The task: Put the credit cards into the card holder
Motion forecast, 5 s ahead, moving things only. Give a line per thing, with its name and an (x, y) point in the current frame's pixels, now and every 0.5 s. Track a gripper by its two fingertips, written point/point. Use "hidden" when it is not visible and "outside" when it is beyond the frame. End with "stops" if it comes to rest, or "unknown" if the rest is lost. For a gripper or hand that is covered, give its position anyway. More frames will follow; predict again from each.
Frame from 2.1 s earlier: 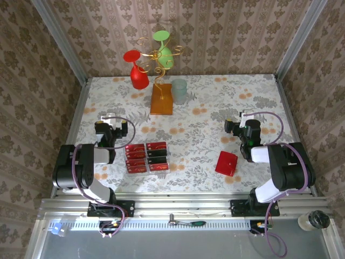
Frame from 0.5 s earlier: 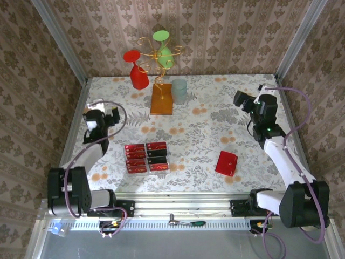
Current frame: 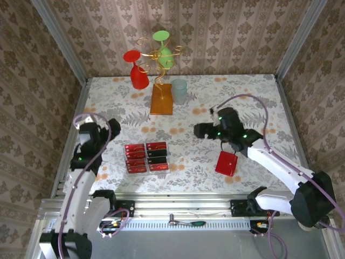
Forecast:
clear stand with red and black cards: (147, 159) (147, 159) (147, 159) (148, 157) (150, 154) (153, 151) (158, 146) (170, 137) (186, 127) (194, 121) (195, 121)
robot's left gripper: (97, 133)/(113, 122) (113, 156)/(126, 144) (120, 150)/(132, 140) (121, 151)/(134, 142) (125, 153)/(137, 144) (127, 151)/(140, 142) (136, 144)/(150, 137) (149, 131)/(164, 125) (167, 117)/(181, 111) (177, 109)/(191, 104) (168, 109)/(183, 105)
robot's right gripper: (197, 127)/(212, 126) (175, 167)/(191, 156) (172, 173)/(187, 161) (170, 171)/(185, 159) (171, 171)/(185, 159) (172, 164)/(187, 153) (183, 151)/(199, 144) (194, 142)/(211, 137) (207, 135)/(225, 133) (212, 129)/(229, 131) (217, 126)/(235, 131)

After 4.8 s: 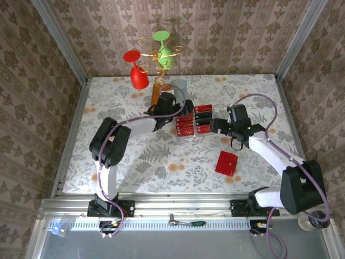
red card holder wallet: (226, 163) (226, 163) (226, 163) (226, 163) (225, 162) (223, 161) (220, 159) (193, 141) (181, 137) (174, 137) (166, 137)
robot's left gripper: (176, 108)/(190, 104) (157, 106)/(173, 102) (154, 124)/(170, 122) (156, 131)/(172, 129) (157, 132)/(173, 130) (158, 133)/(174, 132) (158, 133)/(174, 131) (159, 134)/(174, 130) (155, 130)/(165, 124) (158, 129)/(165, 125) (159, 128)/(165, 125)
robot's right gripper: (214, 125)/(232, 128) (221, 142)/(238, 149) (224, 160)/(238, 169) (224, 166)/(236, 173) (222, 165)/(233, 172) (225, 169)/(229, 171) (224, 167)/(224, 167) (200, 147)/(200, 147) (178, 143)/(178, 143) (174, 144)/(174, 144) (173, 144)/(173, 144)

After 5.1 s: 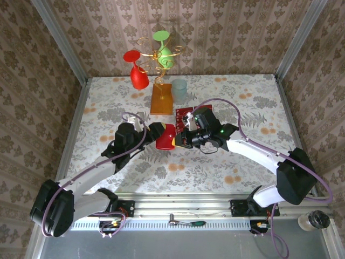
red card holder wallet: (166, 137) (167, 137) (166, 136) (165, 137) (164, 134) (164, 127) (164, 120) (165, 119) (166, 117) stops
robot's left gripper: (160, 128)/(165, 125) (163, 126)/(163, 126) (162, 125)/(162, 125) (161, 126)/(162, 126) (160, 124)/(161, 124) (158, 114)/(158, 113) (159, 110)/(159, 109) (159, 109)/(159, 108) (160, 108)/(160, 107) stops
robot's right gripper: (173, 144)/(173, 144) (172, 143)/(175, 144) (171, 135)/(182, 135) (167, 135)/(177, 133) (198, 144)/(207, 144) (178, 124)/(189, 129) (171, 118)/(176, 122) (174, 120)/(177, 123) (173, 117)/(175, 119) stops

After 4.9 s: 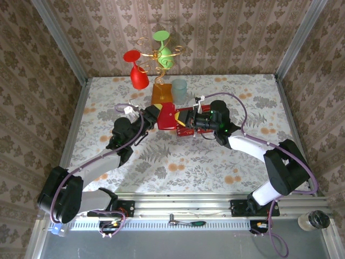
red card holder wallet: (167, 116) (169, 126) (169, 133) (174, 148) (177, 158) stops
robot's left gripper: (161, 106)/(161, 106) (158, 116)/(161, 109) (155, 122)/(168, 119) (147, 148)/(162, 148) (151, 154)/(166, 156) (151, 153)/(166, 155) (150, 154)/(165, 155) (145, 155)/(160, 156) (146, 154)/(161, 155) (145, 154)/(160, 155) (142, 156)/(157, 156)
robot's right gripper: (174, 117)/(174, 117) (177, 124)/(177, 125) (180, 129)/(181, 129) (185, 143)/(186, 143) (190, 152)/(190, 152) (195, 153)/(199, 156) (195, 155)/(198, 157) (192, 155)/(194, 156) (195, 158)/(197, 159) (186, 141)/(190, 142) (164, 136)/(169, 136)

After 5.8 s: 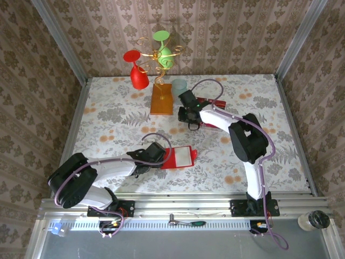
robot's left gripper: (143, 156)/(158, 157) (142, 153)/(157, 154) (143, 148)/(158, 149) (143, 146)/(158, 147) (151, 149)/(166, 150) (150, 152)/(165, 153) (161, 142)/(176, 143) (169, 148)/(183, 148) (166, 153)/(179, 154) stops
robot's right gripper: (181, 117)/(185, 118) (177, 129)/(181, 129) (173, 148)/(175, 148) (173, 154)/(174, 154) (173, 154)/(174, 154) (184, 149)/(185, 149) (189, 149)/(190, 149) (193, 153)/(194, 153) (199, 154)/(199, 155) (196, 149)/(196, 149) (189, 149)/(190, 149)

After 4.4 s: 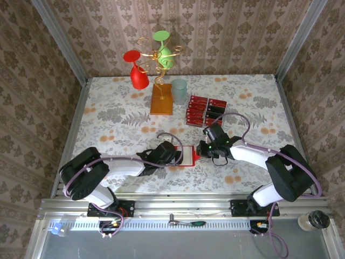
robot's left gripper: (166, 153)/(180, 154) (167, 152)/(181, 153) (165, 153)/(180, 155) (165, 153)/(181, 155) (166, 153)/(177, 155) (166, 153)/(177, 155) (166, 153)/(177, 155) (166, 153)/(177, 155) (164, 153)/(176, 155) (151, 148)/(164, 149) (147, 151)/(160, 151)
robot's right gripper: (197, 152)/(198, 152) (189, 148)/(190, 148) (189, 150)/(189, 150) (185, 151)/(186, 151) (184, 151)/(186, 152) (182, 149)/(188, 150) (182, 148)/(186, 150) (179, 149)/(183, 150) (175, 147)/(180, 149) (165, 144)/(174, 148) (160, 148)/(169, 152)

